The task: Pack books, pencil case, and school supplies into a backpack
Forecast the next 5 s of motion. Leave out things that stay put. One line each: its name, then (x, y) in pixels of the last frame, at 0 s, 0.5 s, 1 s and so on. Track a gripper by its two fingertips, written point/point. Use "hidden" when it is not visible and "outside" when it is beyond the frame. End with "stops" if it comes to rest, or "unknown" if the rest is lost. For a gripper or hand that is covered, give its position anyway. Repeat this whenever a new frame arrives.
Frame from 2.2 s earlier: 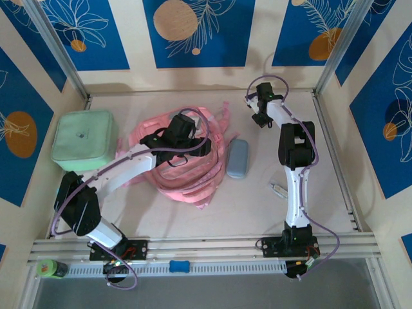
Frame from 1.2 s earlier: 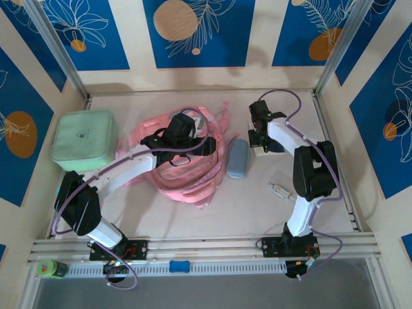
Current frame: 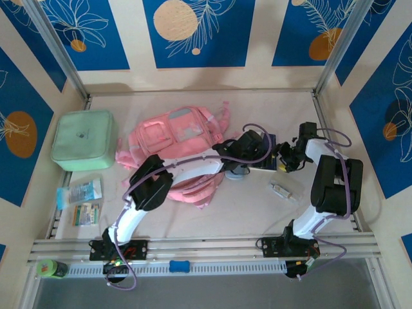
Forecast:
dark blue book with yellow label: (263, 151) (262, 151) (260, 150) (257, 148) (254, 146) (256, 140) (264, 130) (247, 112) (237, 109) (232, 108) (226, 108)
left gripper: (261, 148)/(259, 154) (262, 147)/(260, 154) (259, 146)/(257, 153) (257, 145)/(255, 152) (256, 145)/(254, 152) (256, 141)/(254, 148) (256, 132)/(255, 138) (236, 120)/(237, 126) (230, 112)/(231, 119) (230, 114)/(231, 119) (227, 116)/(227, 119)
right gripper: (274, 153)/(279, 169) (270, 155)/(276, 169) (268, 153)/(275, 165) (268, 149)/(271, 159) (266, 150)/(268, 156) (265, 149)/(267, 154) (269, 139)/(271, 142) (249, 127)/(251, 130) (238, 126)/(240, 130) (235, 127)/(236, 131) (232, 126)/(238, 135)

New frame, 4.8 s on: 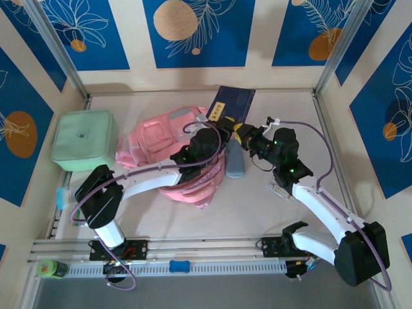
dark blue book with yellow label: (230, 108) (224, 111) (223, 118) (222, 126) (223, 131) (226, 134) (230, 133) (238, 135) (248, 144) (248, 150) (237, 154)
left gripper: (230, 117)/(230, 120) (223, 119)/(223, 122) (219, 127)/(218, 130) (214, 135)/(213, 138) (213, 141)/(212, 143) (216, 141)/(214, 144) (218, 140)/(215, 145) (213, 147)/(207, 157) (205, 163)/(201, 172) (205, 162)/(201, 167) (203, 142)/(200, 146)
right gripper: (234, 127)/(235, 132) (234, 124)/(240, 136) (239, 123)/(244, 134) (245, 122)/(247, 131) (249, 121)/(251, 132) (251, 122)/(254, 134) (247, 125)/(249, 127) (255, 129)/(257, 131) (264, 141)/(266, 143) (263, 148)/(264, 150) (252, 151)/(253, 153)

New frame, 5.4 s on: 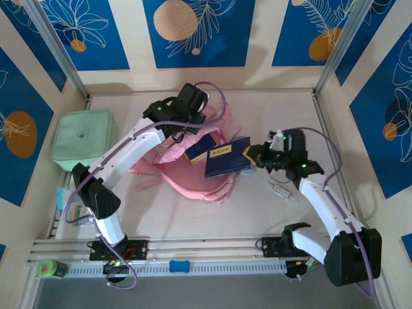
pink backpack: (191, 153) (192, 154) (193, 154) (193, 153) (194, 151) (193, 147) (194, 147) (194, 147) (195, 146) (194, 145) (191, 142)
dark blue book with yellow label: (228, 157) (215, 149) (204, 144) (203, 147) hidden hidden hidden hidden hidden hidden hidden
gray-blue pencil case: (243, 155) (247, 155) (249, 155) (250, 155) (252, 154) stops
left gripper: (200, 127)/(199, 129) (203, 126)/(201, 128) (205, 125)/(203, 127) (206, 126)/(205, 129) (209, 131)/(207, 133) (207, 147)/(205, 156) (171, 159)/(168, 168) (159, 158)/(157, 166) (158, 157)/(156, 162) (157, 158)/(156, 161) (158, 161)/(157, 164)
right gripper: (243, 153)/(244, 155) (228, 147)/(229, 149) (214, 145)/(215, 148) (211, 157)/(217, 156) (223, 152)/(227, 158) (240, 142)/(241, 149) (216, 169)/(216, 176) (211, 177)/(216, 186) (212, 177)/(216, 182) (207, 177)/(209, 181) (193, 179)/(195, 182)

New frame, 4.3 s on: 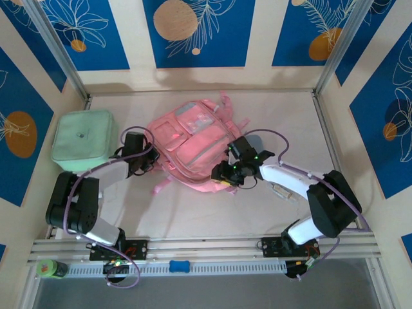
pink backpack: (196, 145) (192, 143) (189, 141) (189, 140) (189, 141) (189, 141) (190, 141) (194, 141) (199, 141) stops
left gripper: (157, 157)/(156, 160) (158, 160)/(157, 163) (159, 162)/(158, 165) (159, 163)/(158, 165) (159, 163)/(158, 165) (159, 162)/(158, 165) (160, 162)/(159, 164) (162, 154)/(161, 157) (163, 141)/(162, 144) (167, 144)/(167, 148) (177, 162)/(178, 167)
right gripper: (212, 176)/(215, 180) (198, 178)/(200, 182) (184, 180)/(186, 183) (168, 182)/(169, 184) (169, 183)/(170, 185) (171, 184)/(172, 186) (174, 186)/(176, 188) (183, 186)/(184, 188) (194, 185)/(195, 187) (200, 184)/(201, 187) (198, 185)/(200, 187)

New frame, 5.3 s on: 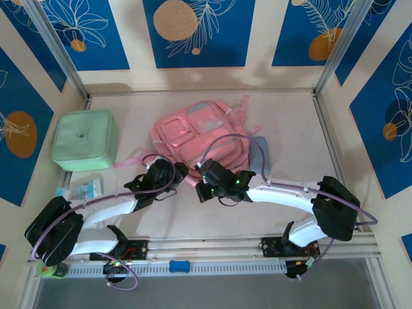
gray-blue pencil case: (259, 155) (259, 155) (259, 155) (259, 155) (259, 155) (259, 155) (259, 159) (259, 163) (259, 170) (259, 175) (259, 175)
left gripper: (185, 167)/(187, 172) (185, 171)/(187, 174) (182, 170)/(183, 173) (173, 160)/(173, 163) (172, 161)/(173, 165) (182, 169)/(183, 174) (175, 167)/(176, 171) (164, 161)/(165, 164) (174, 165)/(175, 170) (183, 170)/(184, 175) (188, 174)/(189, 178)
right gripper: (198, 186)/(199, 189) (198, 186)/(199, 189) (199, 186)/(200, 188) (206, 183)/(207, 186) (204, 185)/(205, 187) (201, 186)/(203, 188) (209, 181)/(210, 184) (220, 176)/(221, 178) (210, 179)/(211, 181) (202, 181)/(204, 184) (203, 181)/(204, 184)

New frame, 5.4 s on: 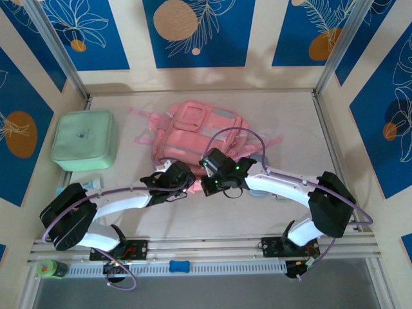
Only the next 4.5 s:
pink backpack: (198, 141) (196, 142) (192, 144) (192, 145) (192, 145) (192, 145) (190, 143) (187, 142) stops
gray-blue pencil case: (259, 175) (257, 184) (255, 194) (255, 194) (255, 194) (255, 194) (255, 194) (254, 196) (254, 199) (254, 200)
left gripper: (192, 178)/(193, 181) (180, 178)/(180, 180) (164, 176)/(164, 179) (164, 170)/(163, 177) (179, 170)/(178, 177) (192, 180)/(192, 184) (189, 177)/(189, 180) (186, 169)/(186, 174) (207, 165)/(206, 171) (218, 155)/(218, 160)
right gripper: (203, 182)/(204, 184) (210, 178)/(212, 180) (223, 169)/(225, 172) (222, 163)/(223, 169) (221, 154)/(224, 161) (217, 151)/(219, 155) (216, 147)/(217, 151) (213, 147)/(214, 150) stops

